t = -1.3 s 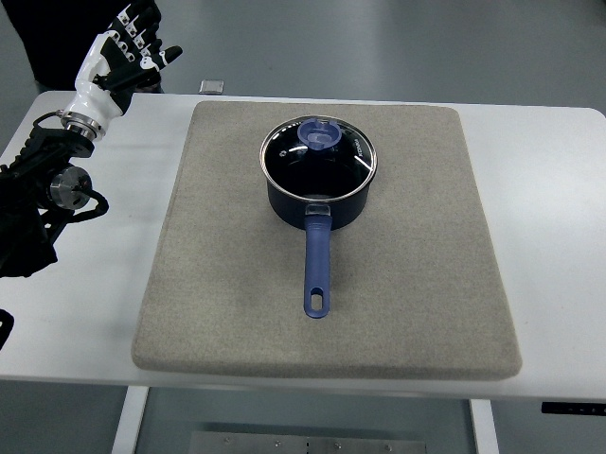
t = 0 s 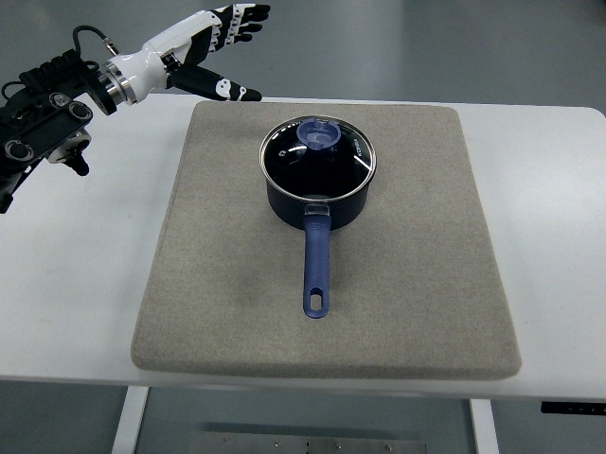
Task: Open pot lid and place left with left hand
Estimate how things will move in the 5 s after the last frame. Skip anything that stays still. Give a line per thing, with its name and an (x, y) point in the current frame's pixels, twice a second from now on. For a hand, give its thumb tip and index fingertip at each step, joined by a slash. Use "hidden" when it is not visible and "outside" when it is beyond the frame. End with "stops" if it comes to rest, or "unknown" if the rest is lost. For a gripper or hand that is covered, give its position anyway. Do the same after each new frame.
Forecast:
glass lid with blue knob: (318, 157) (318, 157) (318, 157) (318, 157) (310, 149) (299, 139) (288, 129) (214, 120) (203, 157) (209, 165) (210, 165)
left robot hand: (260, 96)/(269, 8) (268, 134)/(318, 64) (279, 149)/(345, 97) (290, 160)/(357, 114) (287, 151)/(345, 113) (281, 137)/(327, 107) (276, 124)/(309, 101) (203, 116)/(231, 93) (192, 154)/(218, 132) (202, 149)/(234, 90) (205, 114)/(208, 39)

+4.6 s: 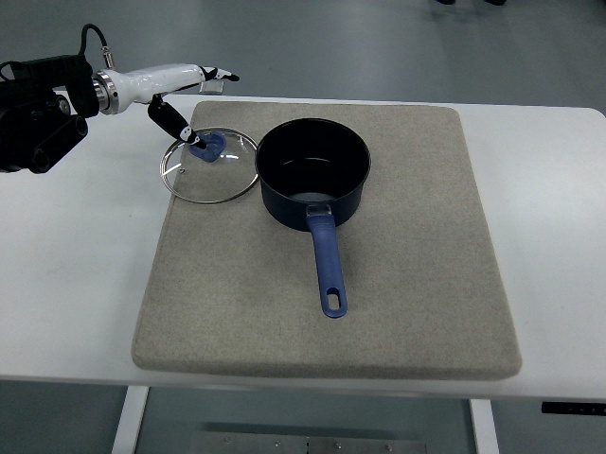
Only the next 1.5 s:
left robot hand: (205, 146)/(238, 78) (202, 110)/(201, 37) (185, 86)/(159, 24) (170, 66)/(125, 14)

